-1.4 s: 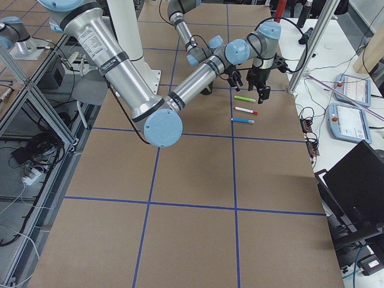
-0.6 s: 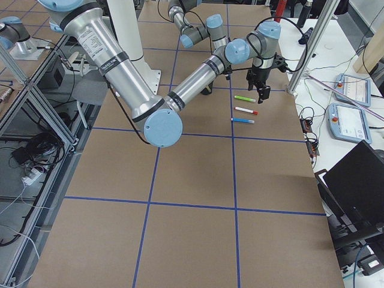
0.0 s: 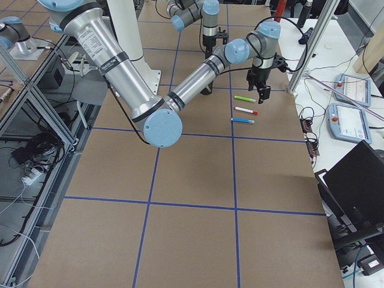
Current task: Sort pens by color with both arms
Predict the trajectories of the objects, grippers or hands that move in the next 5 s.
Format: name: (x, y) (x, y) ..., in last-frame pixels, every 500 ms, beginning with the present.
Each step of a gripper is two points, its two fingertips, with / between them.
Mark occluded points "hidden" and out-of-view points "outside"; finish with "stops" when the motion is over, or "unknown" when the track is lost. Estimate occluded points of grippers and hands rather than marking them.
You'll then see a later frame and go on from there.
robot's left gripper: (208, 60)/(207, 67) (204, 63)/(203, 71) (205, 68)/(205, 75) (204, 72)/(204, 76) (203, 73)/(203, 78) (201, 74)/(201, 78) (200, 75)/(200, 79) (200, 76)/(199, 79) (198, 76)/(198, 77) (201, 69)/(200, 71) (205, 59)/(205, 61)

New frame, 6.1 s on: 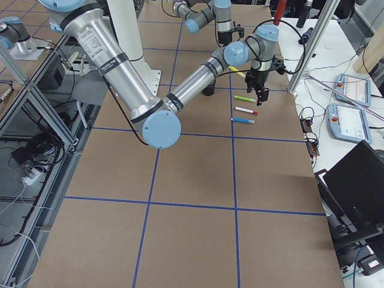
yellow highlighter pen: (237, 71) (240, 78) (244, 84) (247, 91) stops
robot's left gripper: (227, 65)/(227, 66) (241, 75)/(241, 76) (245, 80)/(245, 82) (241, 85)/(240, 86) (242, 79)/(241, 84) (239, 62)/(238, 68) (230, 35)/(227, 41) (227, 13)/(223, 18) outside outside outside
robot's right gripper: (249, 93)/(258, 105) (248, 94)/(258, 105) (248, 94)/(257, 105) (248, 94)/(257, 105) (248, 94)/(257, 106) (248, 101)/(257, 113) (246, 125)/(258, 138) (237, 158)/(247, 175) (220, 182)/(227, 202) (214, 188)/(219, 209) (213, 188)/(218, 209)

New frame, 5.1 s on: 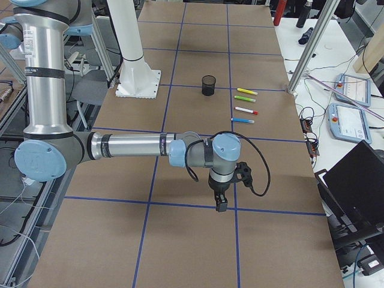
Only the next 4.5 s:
robot's right gripper: (213, 188)/(218, 209) (212, 189)/(218, 209) (213, 188)/(218, 208) (214, 186)/(219, 206) (216, 184)/(220, 204) (217, 180)/(222, 200) stops

